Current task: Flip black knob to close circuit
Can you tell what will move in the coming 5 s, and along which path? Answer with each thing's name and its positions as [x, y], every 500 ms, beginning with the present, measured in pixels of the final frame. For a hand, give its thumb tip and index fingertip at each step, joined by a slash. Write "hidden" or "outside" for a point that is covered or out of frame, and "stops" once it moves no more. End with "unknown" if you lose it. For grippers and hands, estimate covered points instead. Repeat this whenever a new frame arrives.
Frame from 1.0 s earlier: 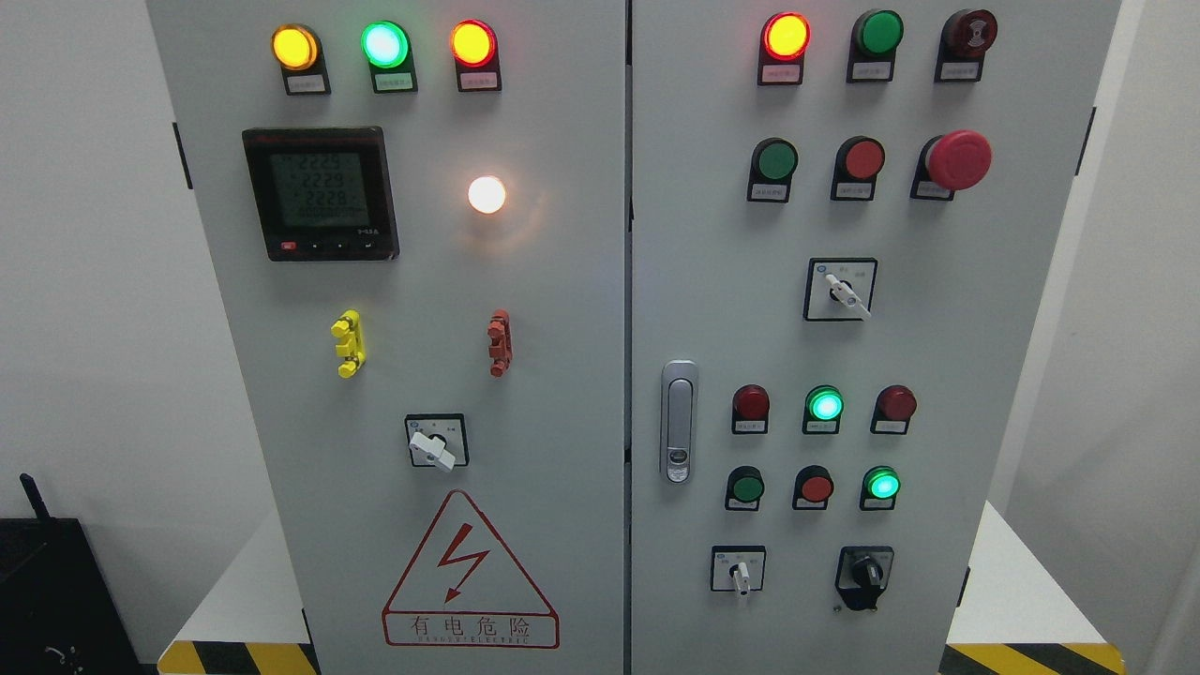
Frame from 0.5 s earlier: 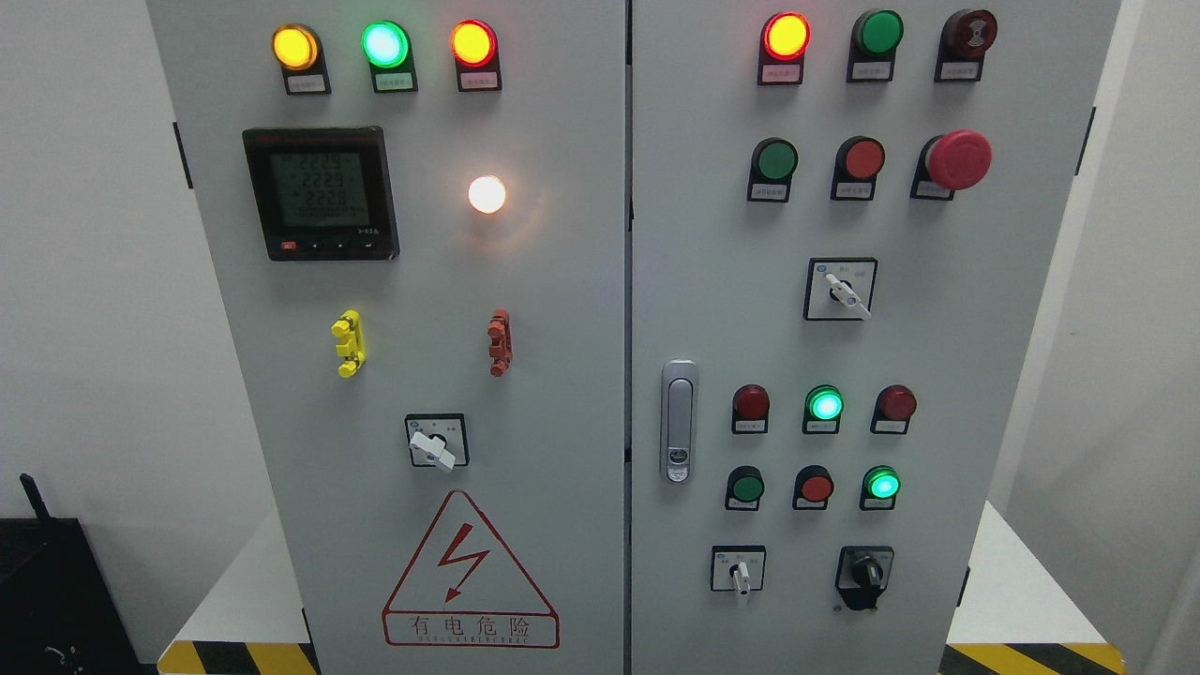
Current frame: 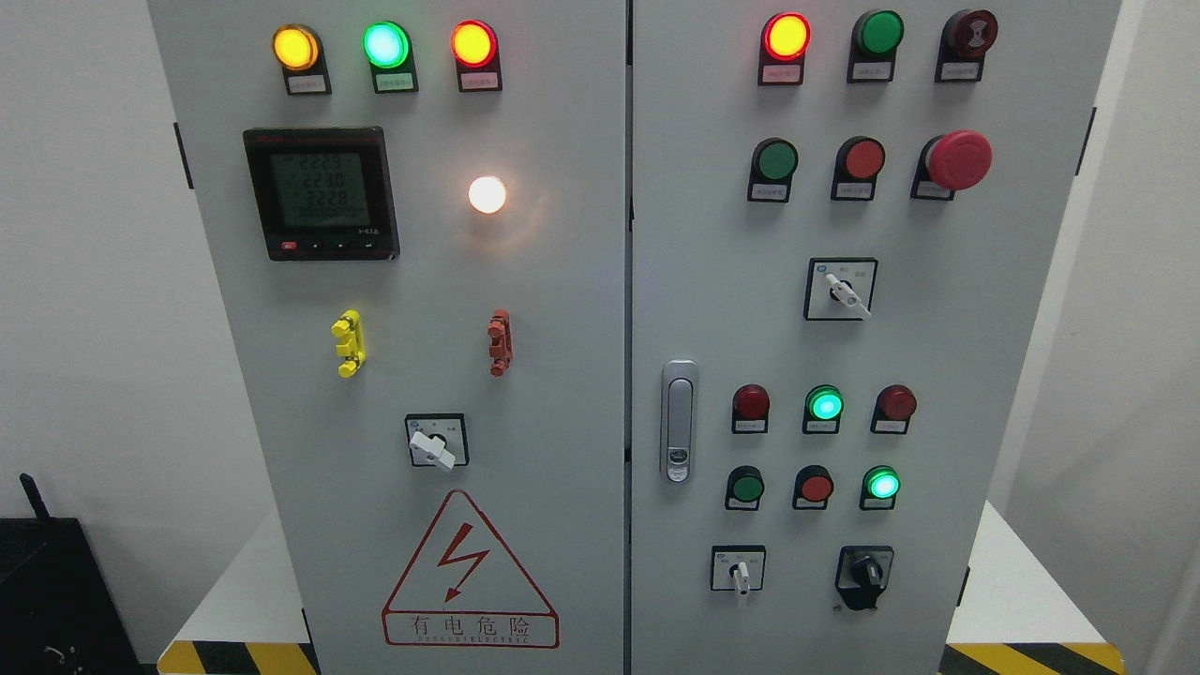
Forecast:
right robot hand: outside outside outside outside [909, 673]/[975, 658] [888, 669]/[957, 654] [868, 650]/[940, 633] [863, 634]/[934, 621] [866, 622]/[937, 615] [866, 609]/[937, 606] [862, 606]/[933, 601]

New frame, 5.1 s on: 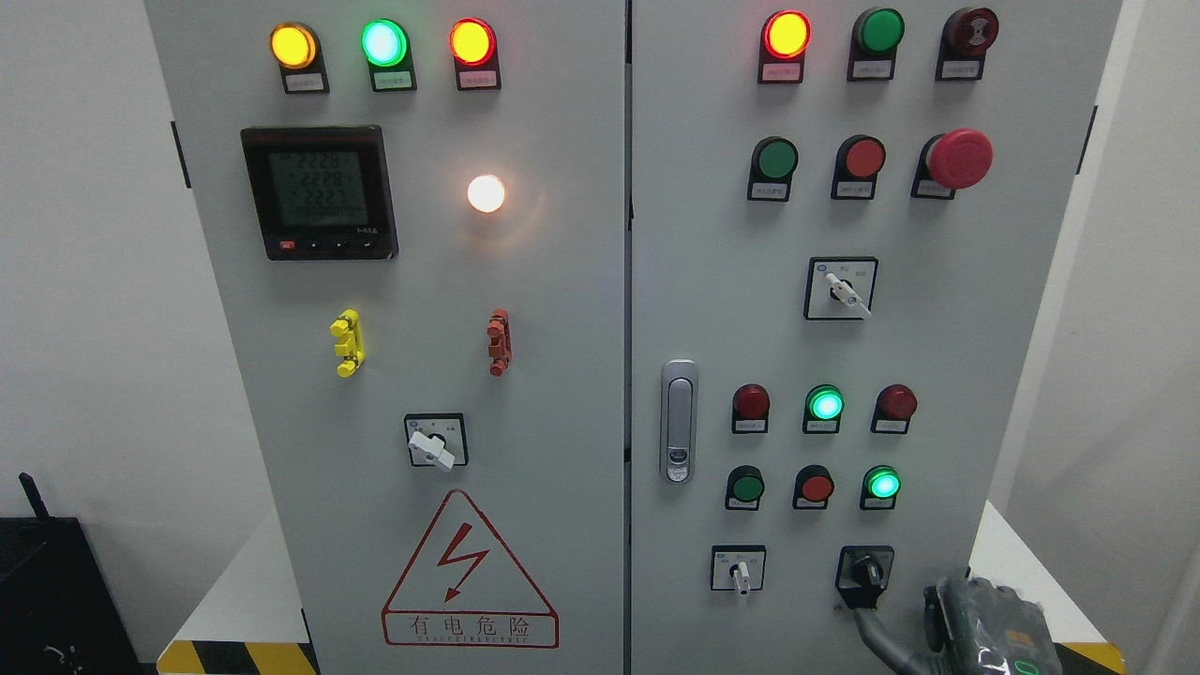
right robot hand: [861, 606]/[932, 600] [854, 604]/[928, 593] [853, 600]/[926, 591] [855, 599]/[929, 588] [858, 598]/[933, 587] [864, 598]/[939, 587] [869, 598]/[946, 587] [855, 593]/[930, 585] [838, 607]/[913, 609] [844, 673]/[907, 673] outside

